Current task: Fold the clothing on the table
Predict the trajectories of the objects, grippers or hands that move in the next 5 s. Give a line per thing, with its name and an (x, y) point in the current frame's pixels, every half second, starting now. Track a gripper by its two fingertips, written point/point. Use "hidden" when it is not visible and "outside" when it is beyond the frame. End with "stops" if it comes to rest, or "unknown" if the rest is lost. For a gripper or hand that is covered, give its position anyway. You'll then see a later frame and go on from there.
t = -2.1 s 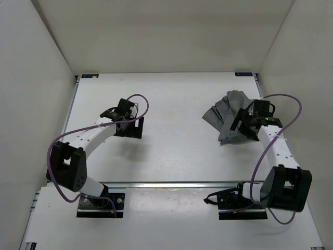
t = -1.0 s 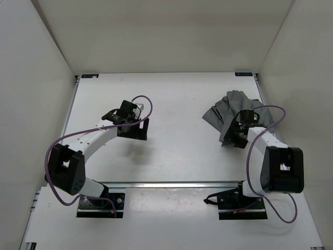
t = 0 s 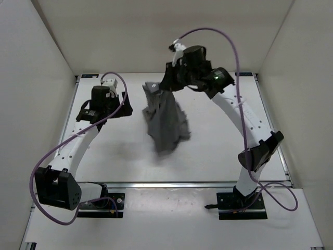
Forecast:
grey pleated skirt: (165, 119) (171, 111) (188, 116) (188, 116) (188, 116) (188, 116) (187, 116) (187, 110) (178, 85) (172, 107) (175, 111)
robot's left gripper: (115, 111)/(132, 109) (120, 103)/(137, 101) (139, 105)/(155, 105) (153, 87)/(168, 86) (160, 87)/(170, 84) (166, 90)/(173, 88) (167, 90)/(170, 89) (164, 88)/(164, 88) (148, 51)/(148, 51) (136, 102)/(136, 102) (137, 112)/(137, 112)
robot's right gripper: (162, 86)/(162, 86) (200, 87)/(208, 90) (209, 93)/(224, 97) (221, 96)/(234, 101) (218, 92)/(230, 97) (218, 91)/(229, 96) (221, 93)/(223, 94) (221, 92)/(221, 92) (229, 54)/(229, 54) (213, 100)/(213, 100) (212, 114)/(212, 114)

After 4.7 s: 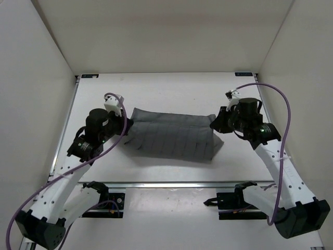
grey pleated skirt: (173, 135) (178, 92) (177, 103) (173, 144) (170, 157) (168, 158) (167, 159) (168, 158) (170, 157) (171, 143) (172, 129)
robot's left gripper: (132, 121)/(132, 121) (147, 90)/(147, 90) (142, 74)/(142, 74) (133, 135)/(133, 135) (138, 135)/(138, 135) (140, 129)/(140, 129) (132, 126)/(148, 127) (147, 127)/(147, 127) (148, 148)/(148, 148) (159, 125)/(159, 125) (152, 125)/(159, 124)
robot's right gripper: (212, 125)/(212, 125) (212, 86)/(212, 86) (222, 79)/(222, 79) (206, 135)/(206, 135) (202, 140)/(202, 140) (200, 151)/(200, 151) (200, 153)/(208, 155) (193, 164)/(193, 164) (195, 154)/(195, 154) (201, 120)/(201, 120) (203, 115)/(216, 117)

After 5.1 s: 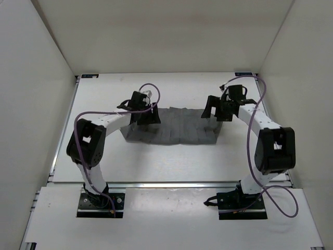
grey pleated skirt: (173, 126) (173, 126) (170, 125) (171, 124) (172, 123) (172, 123) (171, 125) (169, 125) (168, 125) stops
robot's left gripper: (149, 122)/(161, 121) (133, 129)/(146, 128) (135, 133)/(144, 133) (142, 132)/(146, 132) (155, 125)/(159, 125) (158, 125)/(161, 125) (158, 128)/(162, 127) (142, 128)/(148, 126) (164, 118)/(164, 118) (151, 130)/(151, 130) (126, 117)/(142, 114)
robot's right gripper: (203, 117)/(216, 119) (204, 138)/(219, 141) (208, 132)/(214, 134) (212, 122)/(212, 122) (184, 109)/(184, 109) (164, 122)/(164, 122) (155, 127)/(160, 125) (172, 107)/(179, 106) (184, 123)/(184, 123) (187, 125)/(187, 125) (189, 105)/(200, 104)

